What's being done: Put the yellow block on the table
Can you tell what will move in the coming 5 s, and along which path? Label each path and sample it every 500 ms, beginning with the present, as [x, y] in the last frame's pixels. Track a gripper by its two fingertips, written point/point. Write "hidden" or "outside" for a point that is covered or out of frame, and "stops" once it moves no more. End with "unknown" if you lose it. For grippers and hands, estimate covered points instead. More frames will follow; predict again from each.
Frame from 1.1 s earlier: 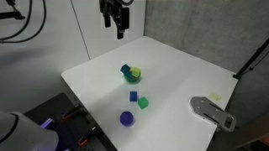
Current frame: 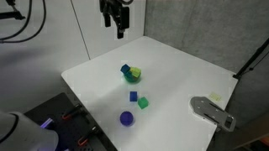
yellow block: [136, 72] [136, 72] [136, 72] [136, 72] [136, 72] [136, 72] [136, 72] [136, 72] [139, 67] [144, 76] [149, 87]
gripper: [119, 39]/[108, 28] [120, 40]/[109, 31] [125, 47]/[115, 40] [134, 54]/[124, 48] [140, 61]/[130, 56] [141, 68]/[132, 63] [142, 72]/[133, 68] [140, 73]/[134, 70] [142, 67]/[137, 64] [149, 73]/[144, 69] [150, 71]/[140, 65]

